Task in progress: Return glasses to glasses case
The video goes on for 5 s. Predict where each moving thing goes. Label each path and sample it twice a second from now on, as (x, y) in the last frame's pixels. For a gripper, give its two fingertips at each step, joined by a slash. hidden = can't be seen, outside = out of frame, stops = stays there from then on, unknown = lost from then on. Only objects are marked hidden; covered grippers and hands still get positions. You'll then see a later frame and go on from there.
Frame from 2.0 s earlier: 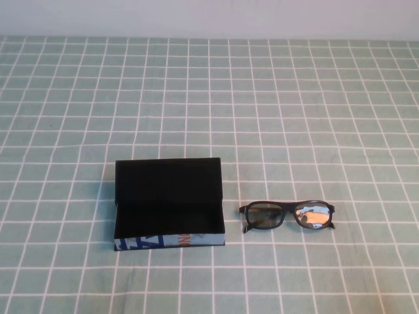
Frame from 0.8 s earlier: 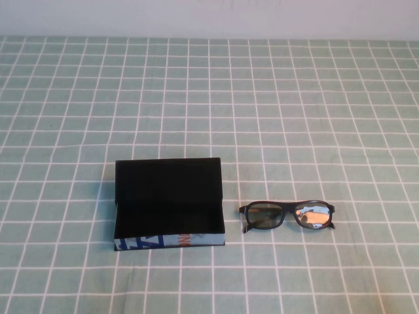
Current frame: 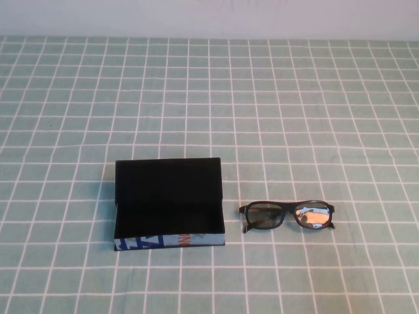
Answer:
black sunglasses: (287, 215) (287, 215) (287, 215) (287, 215) (287, 215) (287, 215) (287, 215) (272, 189) (247, 145) (186, 171) (169, 204)
robot's right gripper: outside outside outside outside (364, 143)/(364, 143) (288, 188)/(294, 172) (288, 218)/(294, 199) (287, 210)/(287, 209) (257, 138)/(257, 137) (170, 184)/(170, 183) (171, 207)/(171, 206)

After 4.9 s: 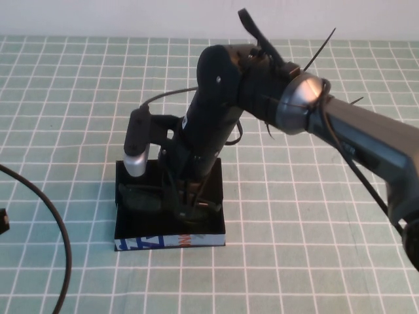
black sunglasses: (169, 201) (169, 212) (172, 226) (172, 224) (172, 222) (172, 221) (172, 221) hidden hidden hidden hidden
black and blue glasses case: (170, 203) (170, 203) (170, 203) (170, 203) (170, 203) (171, 203) (172, 202) (170, 209) (168, 219) stops
robot's left gripper: outside outside (67, 229)/(67, 229) (150, 261)/(150, 261) (155, 248)/(155, 249) (154, 242)/(154, 242) (154, 245)/(154, 245) (152, 246)/(152, 246) (151, 244)/(151, 244) (156, 262)/(156, 262) outside
robot's right gripper: (169, 204)/(169, 203) (171, 210)/(172, 203) (170, 129)/(170, 129) (207, 118)/(207, 118) (206, 158)/(206, 158) (185, 162)/(185, 162) (182, 161)/(182, 161) (166, 156)/(166, 156) (148, 202)/(148, 202) (151, 176)/(151, 176) (235, 45)/(235, 45)

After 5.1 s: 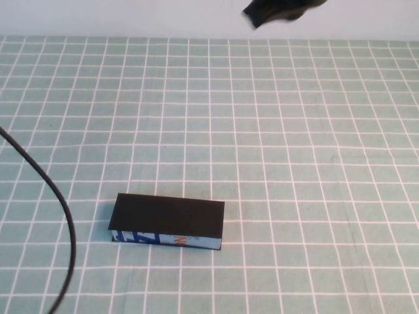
robot's right gripper: (260, 18)/(260, 18) (397, 32)/(397, 32) outside outside outside outside outside outside outside outside outside

